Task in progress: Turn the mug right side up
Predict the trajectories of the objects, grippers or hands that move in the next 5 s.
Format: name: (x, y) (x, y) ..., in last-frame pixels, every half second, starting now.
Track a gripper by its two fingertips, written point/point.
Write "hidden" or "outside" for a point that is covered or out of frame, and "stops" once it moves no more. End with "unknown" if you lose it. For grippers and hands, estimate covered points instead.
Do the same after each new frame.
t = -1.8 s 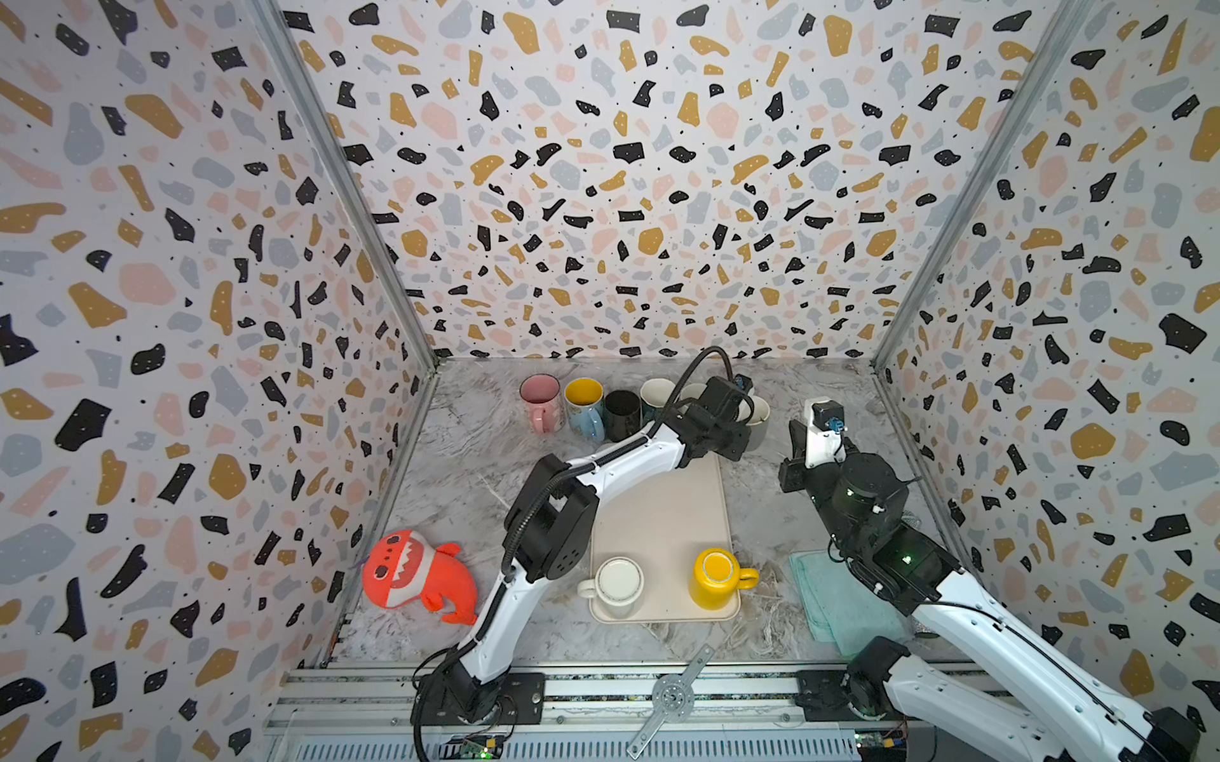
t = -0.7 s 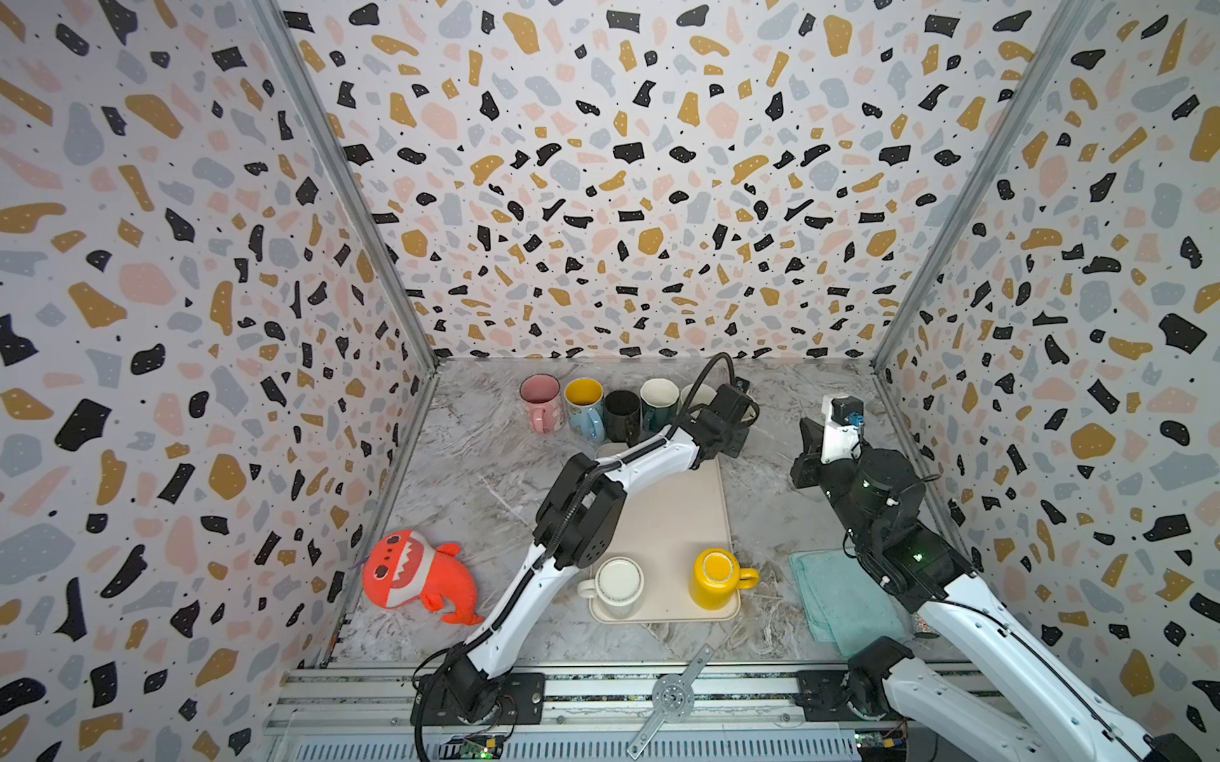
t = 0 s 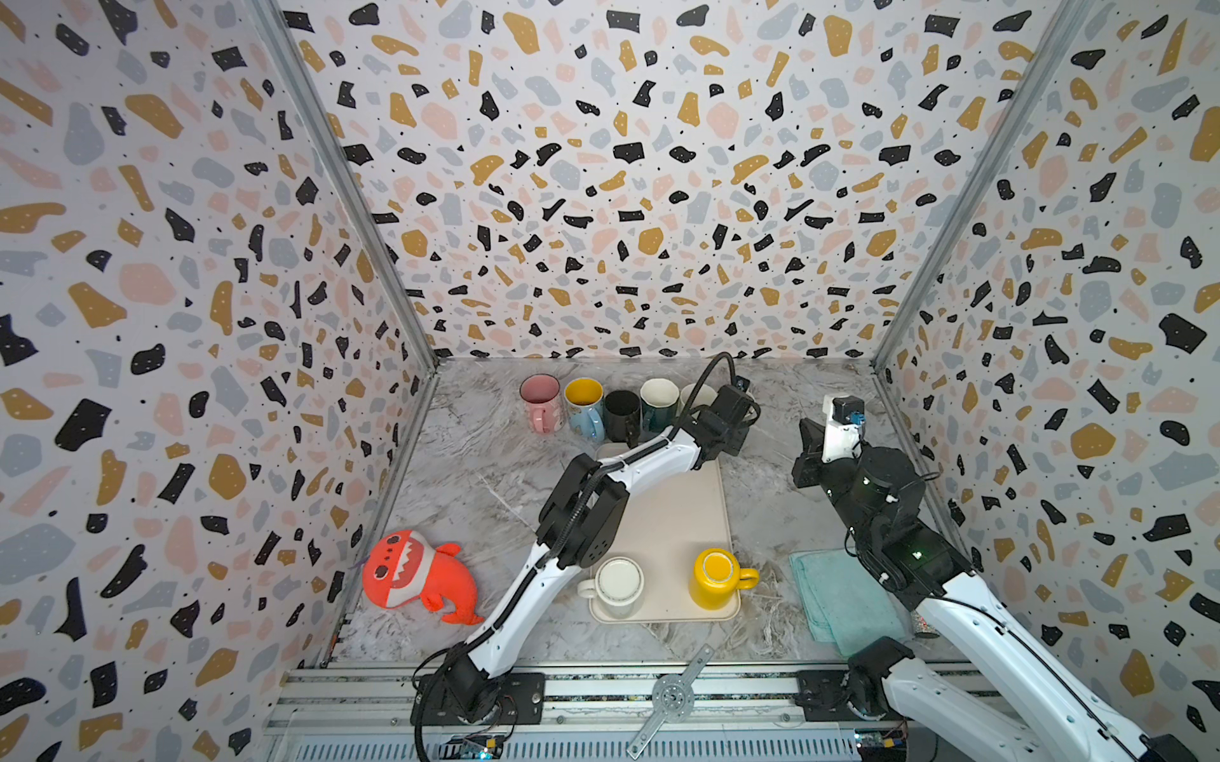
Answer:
robot's left gripper: (730, 425)/(735, 427) (729, 416)/(741, 422) (722, 425)/(738, 432) (723, 431)/(740, 440) (679, 413)/(704, 424) (591, 403)/(623, 408) (586, 405)/(619, 410) (581, 407)/(614, 410) (579, 411)/(612, 413) (575, 410)/(608, 412) (570, 414)/(603, 415)
robot's right gripper: (802, 422)/(805, 422) (802, 422)/(805, 421) (781, 427)/(805, 423) (762, 433)/(792, 427) (734, 454)/(761, 451) (733, 517)/(749, 532) (742, 553)/(754, 583) (745, 562)/(758, 597) (745, 563)/(755, 601) (737, 559)/(745, 593) (733, 555)/(738, 577)

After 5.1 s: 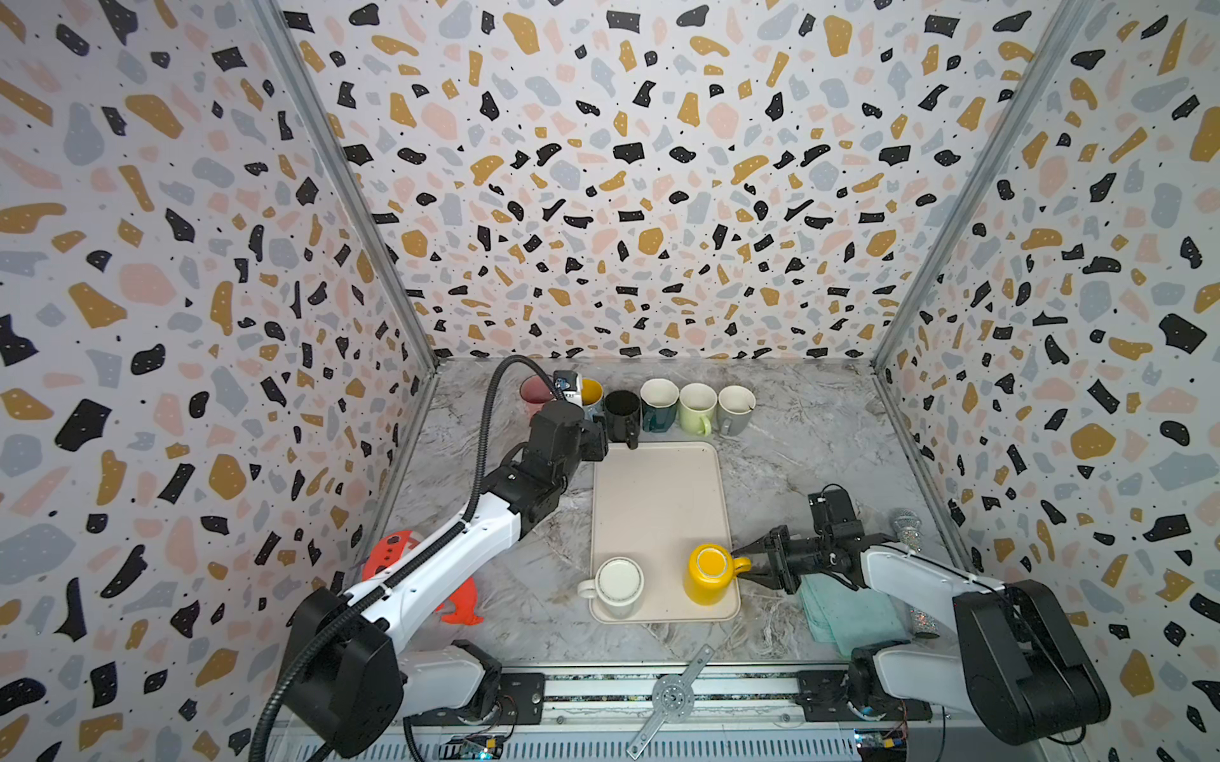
yellow mug: (711, 573) (711, 566) (708, 556) (691, 534) (684, 512) (672, 498) (682, 470) (698, 441) stops
robot's left gripper: (569, 414)/(602, 415) (570, 414)/(602, 415) (570, 414)/(602, 415) (576, 408)/(608, 409) (593, 396)/(624, 400) (625, 400)/(652, 409) (650, 415)/(672, 427) (660, 436)/(679, 448) (666, 440)/(683, 452) (668, 446)/(685, 455) (668, 450)/(683, 458)
robot's right gripper: (732, 555)/(737, 575) (729, 555)/(731, 563) (724, 525)/(726, 532) (698, 507)/(701, 512) (686, 497)/(691, 497) (673, 494)/(679, 490) (678, 479)/(685, 474) (682, 457)/(688, 452) (678, 453)/(684, 449) (672, 459)/(677, 455) (670, 462)/(674, 458)

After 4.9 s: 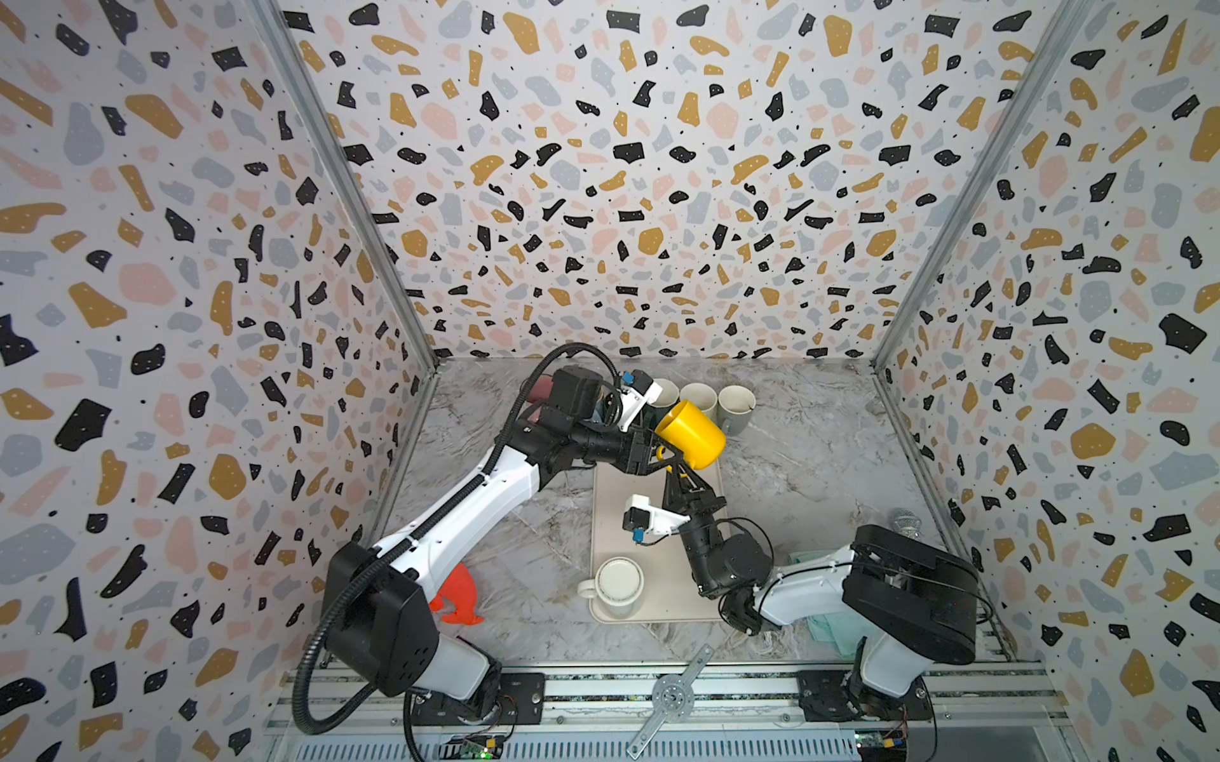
yellow mug: (690, 436) (692, 436) (695, 437) (697, 438) (686, 434) (666, 435) (615, 426) (544, 427) (519, 442) (510, 452) (512, 456)
robot's left gripper: (668, 449)/(684, 458) (672, 453)/(678, 455) (674, 454)/(678, 455) (675, 453)/(678, 454) (665, 448)/(668, 449) (656, 452)/(660, 453) (603, 434)/(609, 435) (541, 448)/(547, 448) (523, 464)/(529, 464) (515, 475)/(521, 474) (518, 478)/(524, 477)
robot's right gripper: (670, 462)/(674, 458) (669, 463)/(673, 459) (669, 464)/(673, 460) (665, 472)/(675, 459) (667, 469)/(685, 453) (688, 462)/(717, 446) (739, 443)/(788, 431) (709, 450)/(751, 434) (702, 455)/(742, 439) stops

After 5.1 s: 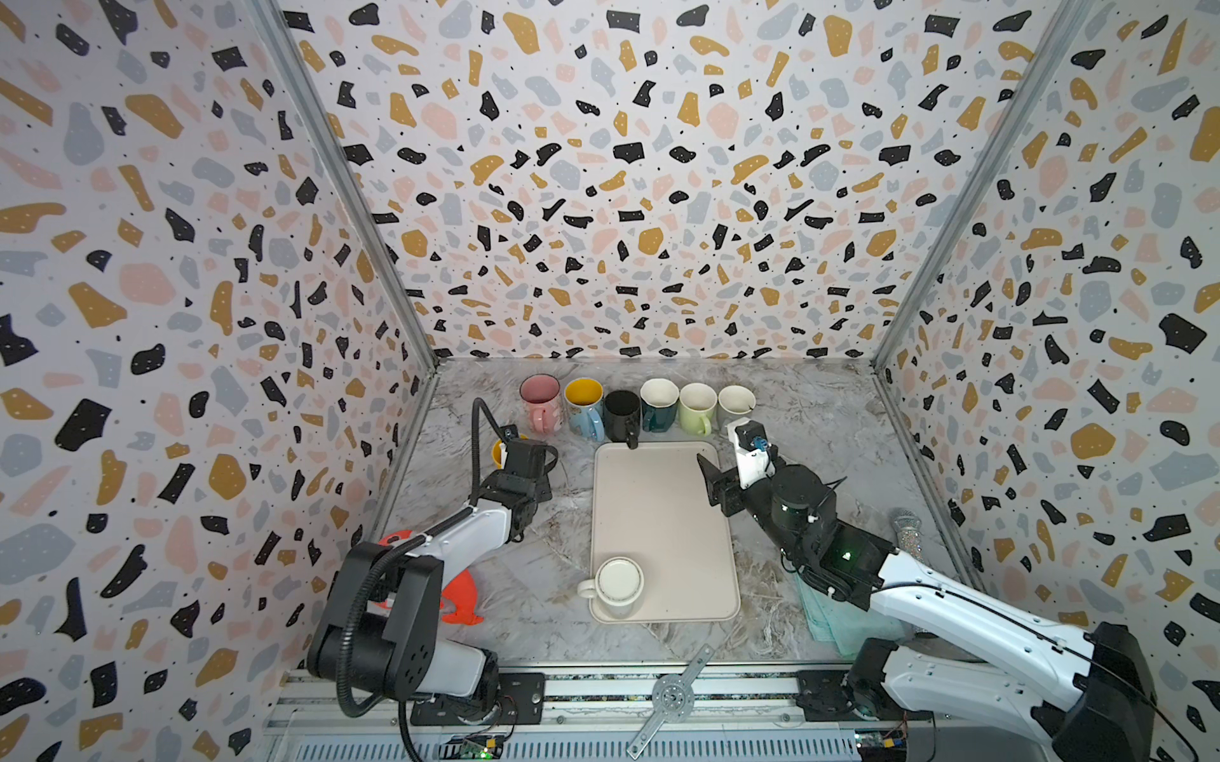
robot's left gripper: (518, 478)/(524, 477) (519, 475)/(524, 474) (514, 477)/(529, 474) (512, 478)/(536, 471) (523, 474)/(549, 467) (527, 475)/(552, 468) (531, 509)/(550, 490) (534, 551)/(542, 523) (544, 568)/(549, 537) (557, 581)/(568, 550) (571, 592)/(583, 561)
robot's right gripper: (700, 455)/(738, 439) (699, 455)/(738, 439) (699, 455)/(738, 440) (698, 459)/(737, 444) (673, 469)/(709, 453) (676, 425)/(713, 417) (688, 426)/(722, 422) (679, 441)/(710, 438) (680, 440)/(711, 438) (673, 444)/(702, 441) (673, 445)/(702, 443)

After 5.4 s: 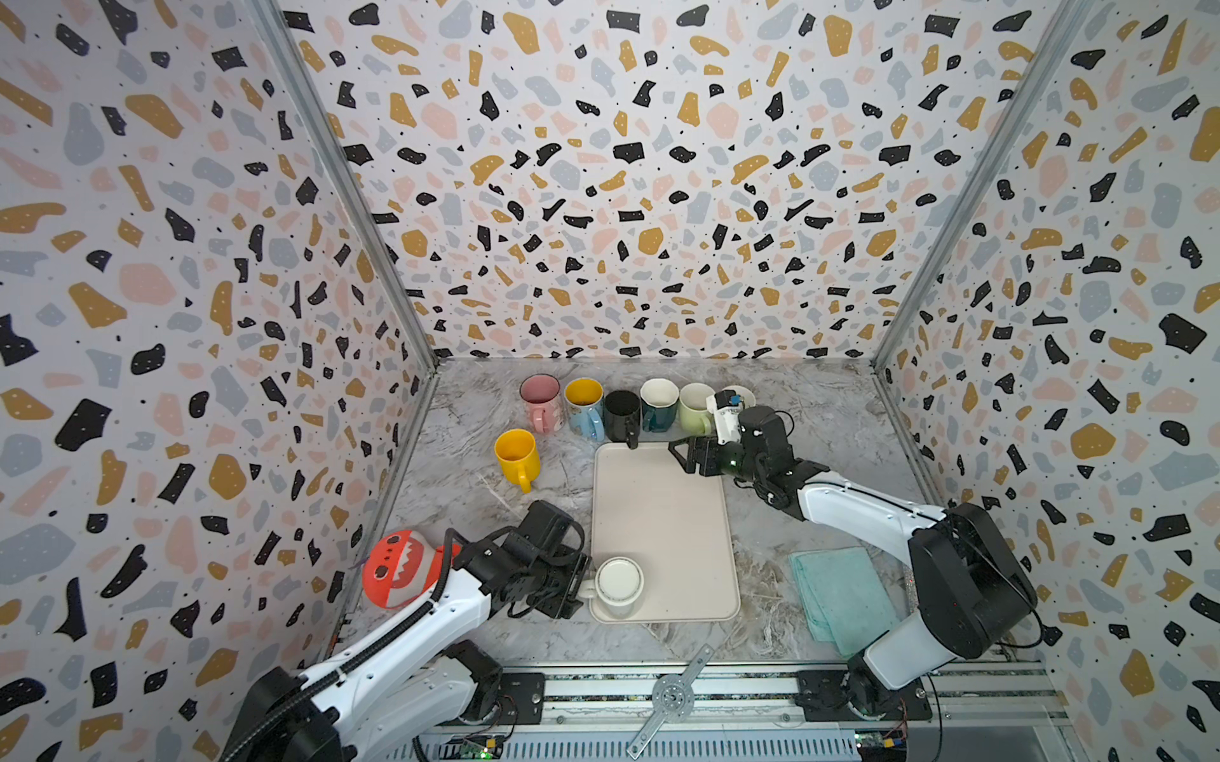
white mug with red interior: (618, 585) (620, 585) (622, 584) (623, 583) (624, 581) (619, 569) (609, 553) (599, 536) (590, 517) (591, 501) (593, 486)
robot's left gripper: (581, 601)/(593, 570) (589, 604)/(598, 575) (597, 594)/(604, 567) (598, 586)/(604, 563) (599, 581)/(603, 563) (607, 565)/(608, 559) (609, 536)/(611, 531) (603, 496)/(606, 493) (602, 486)/(604, 485) (619, 474)/(622, 474) (637, 475)/(640, 477)

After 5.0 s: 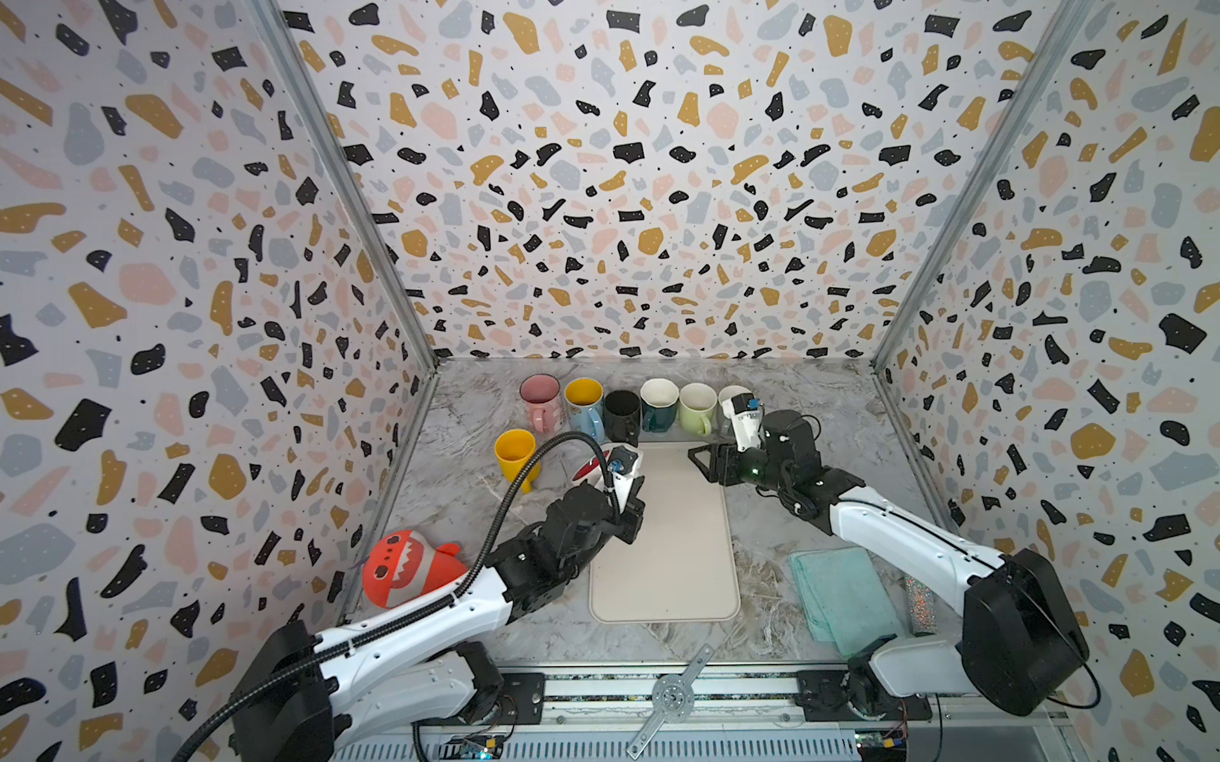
white mug with red interior: (593, 486) (600, 476) (608, 480) (614, 486) (621, 491) (627, 497) (630, 496) (629, 496) (632, 490) (652, 475) (673, 469)
robot's left gripper: (637, 475)/(640, 477) (641, 481)/(644, 484) (646, 490)/(648, 493) (653, 504)/(655, 507) (654, 507)/(656, 509) (660, 516)/(661, 518) (662, 517)/(662, 519) (658, 518)/(659, 520) (657, 512)/(659, 514) (653, 480)/(664, 491) (609, 460)/(639, 476)
robot's right gripper: (689, 453)/(711, 450) (691, 458)/(712, 451) (688, 467)/(706, 456) (669, 479)/(685, 459) (654, 504)/(666, 477) (652, 515)/(661, 492) (651, 516)/(657, 498) (651, 514)/(653, 509) (650, 508)/(652, 503) (665, 508)/(668, 503) (713, 478)/(718, 476)

